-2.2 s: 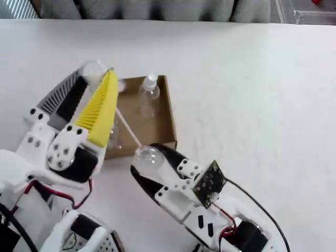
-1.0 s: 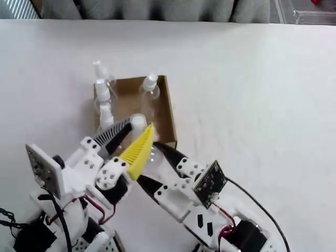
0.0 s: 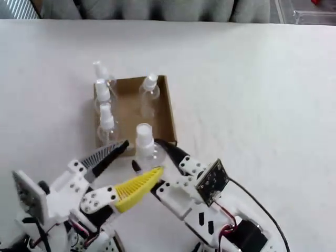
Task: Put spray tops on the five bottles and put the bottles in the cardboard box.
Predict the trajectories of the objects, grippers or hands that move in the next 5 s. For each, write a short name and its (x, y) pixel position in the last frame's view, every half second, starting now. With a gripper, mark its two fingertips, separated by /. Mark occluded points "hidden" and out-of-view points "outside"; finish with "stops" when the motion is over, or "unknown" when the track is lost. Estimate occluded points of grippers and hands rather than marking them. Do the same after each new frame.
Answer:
white spray top: (145, 139) (187, 109) (172, 67) (161, 65) (170, 94) (180, 123) (121, 84) (162, 124) (169, 104) (171, 93) (165, 98)
clear plastic bottle: (151, 159) (180, 123) (163, 92) (147, 95) (149, 121) (150, 146) (111, 130) (124, 145) (138, 123) (149, 112) (155, 117)
left gripper: (127, 141)/(162, 168) (107, 150)/(118, 158) (128, 162)/(131, 165) (143, 161)/(145, 165) (139, 150)/(142, 154) (135, 139)/(140, 143) (135, 155)/(140, 159) (133, 151)/(138, 155) (112, 147)/(116, 150) (85, 141)/(89, 143) (49, 132)/(54, 132)
right gripper: (133, 161)/(155, 140) (162, 124)/(199, 109) (141, 88)/(184, 72) (126, 90)/(166, 69) (132, 118)/(165, 92) (137, 146)/(163, 115) (92, 112)/(125, 94) (119, 139)/(143, 115) (132, 113)/(163, 100) (141, 100)/(174, 93) (143, 106)/(172, 99)

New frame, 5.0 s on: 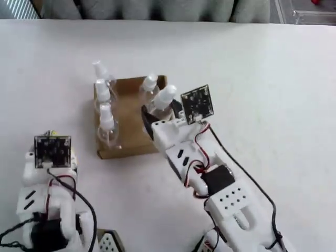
white spray top: (165, 98) (158, 95) (161, 95) (160, 96) (159, 96) (159, 97) (161, 95) (164, 96) stops
left gripper: (49, 132)/(54, 132) (57, 137)/(62, 137) (59, 140)/(63, 140) stops
right gripper: (143, 106)/(172, 99) (139, 105)/(166, 96) (144, 107)/(168, 98) (144, 108)/(168, 99) (143, 108)/(168, 99) (143, 108)/(168, 99) (145, 107)/(169, 99) (148, 113)/(172, 103) (148, 109)/(172, 100) (148, 111)/(173, 102) (148, 110)/(180, 99)

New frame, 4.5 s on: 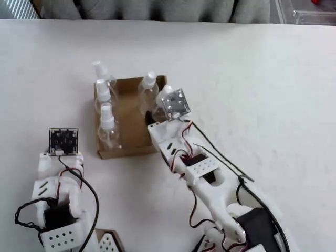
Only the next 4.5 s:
left gripper: (60, 140)/(65, 140) (61, 140)/(65, 140) (61, 140)/(65, 140) (61, 140)/(65, 140) (61, 140)/(65, 140) (70, 143)/(75, 143) (74, 153)/(79, 154) (78, 170)/(82, 171) stops
right gripper: (148, 111)/(173, 102) (148, 110)/(180, 99) (148, 109)/(187, 96) (152, 109)/(195, 96) (162, 120)/(174, 111) (201, 135)/(205, 135) (206, 157)/(211, 158) (207, 174)/(212, 174) stops

